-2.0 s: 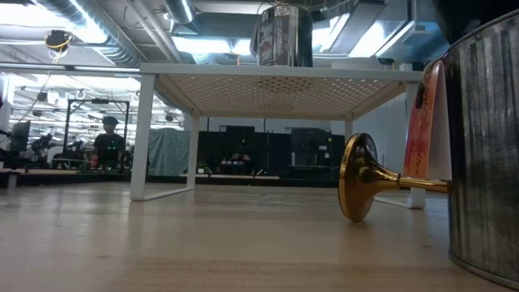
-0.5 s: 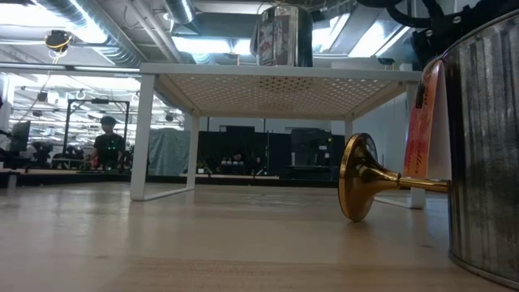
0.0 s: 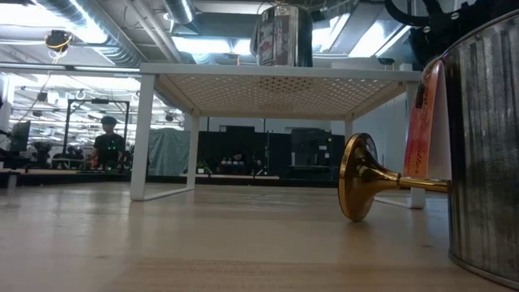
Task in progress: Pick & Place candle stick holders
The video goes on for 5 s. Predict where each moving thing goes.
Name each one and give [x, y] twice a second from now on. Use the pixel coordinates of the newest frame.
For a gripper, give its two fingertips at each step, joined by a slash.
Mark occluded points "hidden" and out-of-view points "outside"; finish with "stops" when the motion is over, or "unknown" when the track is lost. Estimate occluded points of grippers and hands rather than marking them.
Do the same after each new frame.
ribbed metal pot with tag: hidden hidden hidden hidden hidden [495, 34] [463, 21] [425, 16] [397, 22] [369, 28] [368, 31]
robot's right gripper: outside outside outside outside outside outside outside/[515, 14] [442, 12]/[430, 41] [389, 14]/[393, 38] [373, 31]/[379, 51] [373, 41]/[379, 57]

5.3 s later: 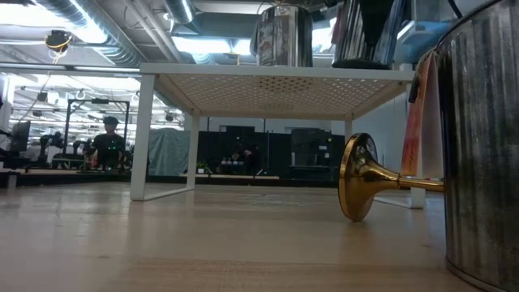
ribbed metal pot with tag: [367, 33] [365, 36] [362, 36] [363, 35] [365, 33] [356, 36] [350, 37] [348, 38] [345, 39] [341, 38] [339, 37]
robot's right gripper: [371, 44]/[378, 59] [367, 48]/[374, 63] [363, 48]/[371, 63] [370, 42]/[375, 62] [371, 42]/[374, 62] [365, 40]/[366, 62] [366, 40]/[366, 62] [363, 44]/[364, 62] [372, 38]/[371, 58] outside/[350, 21] outside/[344, 16]

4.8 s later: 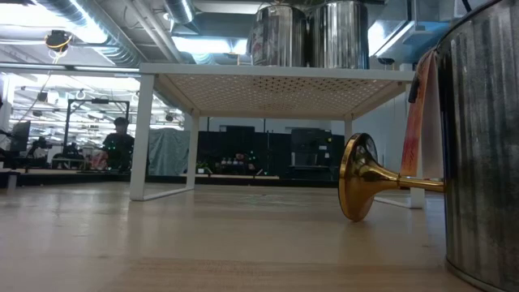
robot's right gripper: outside/[344, 17] outside/[350, 10] outside/[347, 8] [347, 1]/[347, 2] [349, 6]/[349, 6] [350, 5]/[350, 5] [339, 3]/[339, 3] outside outside outside outside

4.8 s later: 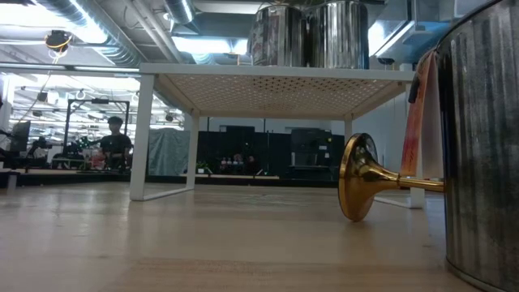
robot's right gripper: outside outside outside outside outside [472, 9]/[472, 9] outside outside outside [495, 18]/[494, 19] [517, 36]/[517, 37]

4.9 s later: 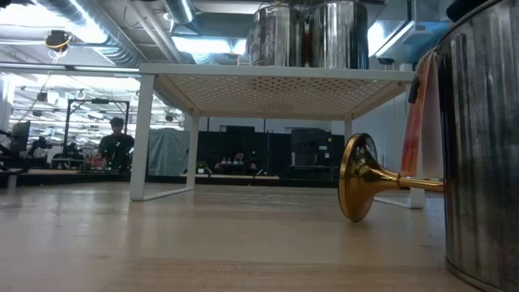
robot's right gripper: [503, 39]/[502, 39] outside outside outside outside outside outside outside outside outside outside

